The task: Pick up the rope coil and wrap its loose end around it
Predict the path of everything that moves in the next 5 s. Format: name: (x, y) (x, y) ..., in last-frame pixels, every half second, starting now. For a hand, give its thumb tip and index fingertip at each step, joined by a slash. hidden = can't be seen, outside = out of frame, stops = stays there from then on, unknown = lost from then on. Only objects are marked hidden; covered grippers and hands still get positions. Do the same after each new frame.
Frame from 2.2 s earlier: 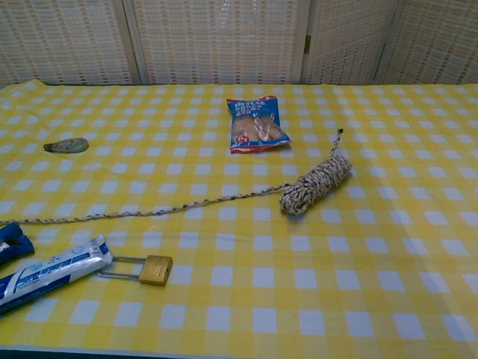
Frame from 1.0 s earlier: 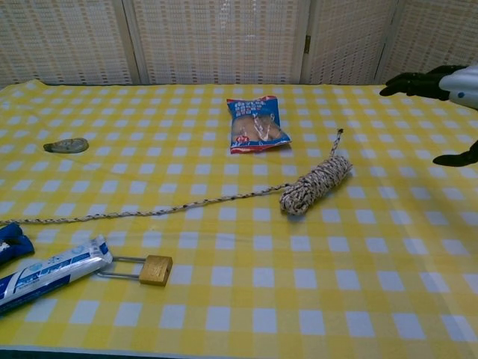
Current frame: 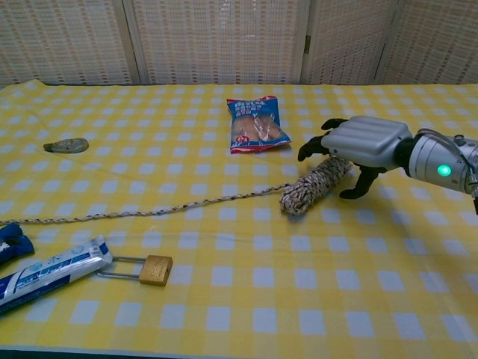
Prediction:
speckled rope coil: (314, 185) (314, 185) (312, 175) (321, 151) (339, 124) (353, 116) (362, 115) (363, 119) stops
left robot hand: outside outside outside outside (48, 193)/(78, 149) (69, 213)/(81, 187) (71, 221)/(82, 197) (67, 215)/(73, 200) (66, 212)/(70, 204) (66, 210)/(70, 205) (69, 205)/(72, 201)
right robot hand: (341, 195)/(300, 159) (335, 190)/(310, 168) (331, 177)/(315, 161) (340, 155)/(327, 137) (357, 130)/(347, 111) (371, 123)/(362, 104) (379, 123)/(370, 103) (380, 127)/(371, 106) stops

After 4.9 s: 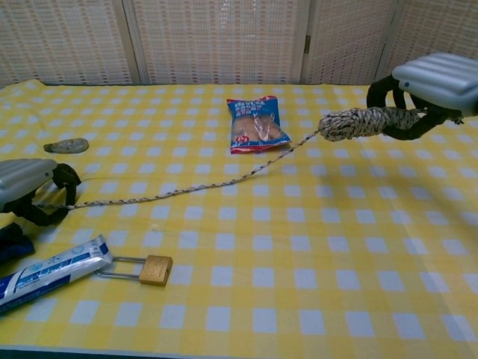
speckled rope coil: (366, 123) (366, 114) (343, 101) (250, 136) (178, 141) (179, 105) (181, 100) (187, 87) (230, 32) (270, 7) (280, 15)
left robot hand: (67, 209)/(70, 206) (72, 193)/(75, 189) (64, 126)/(69, 121) (92, 62)/(98, 57) (129, 27)/(135, 23) (118, 36)/(124, 31) (102, 25)/(106, 21) (115, 18)/(120, 13) (93, 81)/(99, 75) (59, 129)/(66, 124) (49, 134)/(55, 130)
right robot hand: (382, 130)/(374, 109) (384, 122)/(376, 100) (365, 113)/(354, 85) (279, 148)/(266, 118) (206, 158)/(200, 129) (195, 126)/(198, 99) (194, 122)/(199, 94) (198, 108)/(205, 84) (231, 54)/(240, 31) (269, 20)/(278, 0) (288, 33)/(291, 5)

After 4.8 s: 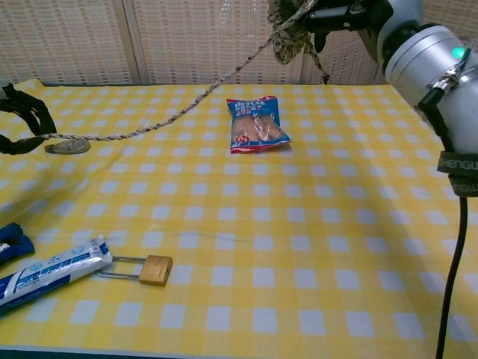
speckled rope coil: (286, 7) (267, 31) (224, 98) (192, 131) (186, 122) (222, 64) (269, 26) (284, 15) (254, 33) (211, 93) (178, 142)
left robot hand: (43, 138)/(49, 134) (60, 126)/(66, 121) (112, 82)/(116, 77) (156, 53)/(160, 47) (178, 46)/(182, 40) (135, 71)/(140, 65) (73, 97)/(77, 91) (60, 111)/(64, 105) (94, 102)/(98, 98) (132, 74)/(137, 69) (178, 62)/(183, 58)
right robot hand: (291, 21)/(296, 0) (280, 57)/(282, 15) (245, 124)/(242, 86) (212, 157)/(212, 123) (193, 143)/(204, 116) (220, 86)/(239, 70) (265, 37)/(286, 22) (279, 25)/(299, 5) (258, 51)/(267, 14) (232, 116)/(230, 79) (198, 164)/(199, 130)

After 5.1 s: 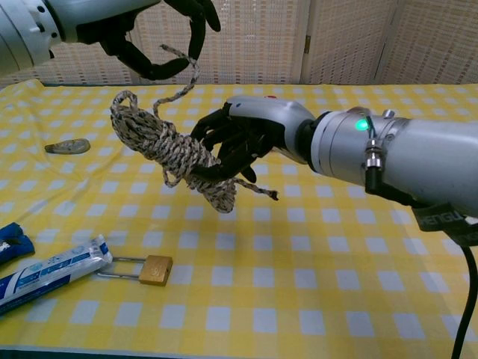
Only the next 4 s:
speckled rope coil: (173, 151) (162, 147) (170, 115) (198, 62) (215, 39) (231, 38) (272, 23) (301, 20) (308, 22)
left robot hand: (187, 61)/(193, 57) (199, 79)/(204, 75) (187, 85)/(193, 80) (164, 84)/(169, 79) (142, 76)/(146, 71) (135, 100)/(150, 88) (98, 122)/(118, 100) (48, 120)/(66, 97) outside
right robot hand: (191, 172)/(193, 139) (176, 167)/(184, 139) (176, 138)/(189, 117) (198, 79)/(217, 66) (212, 53)/(234, 41) (231, 54)/(248, 28) (277, 44)/(284, 5) (307, 39)/(312, 1) (314, 42)/(320, 3)

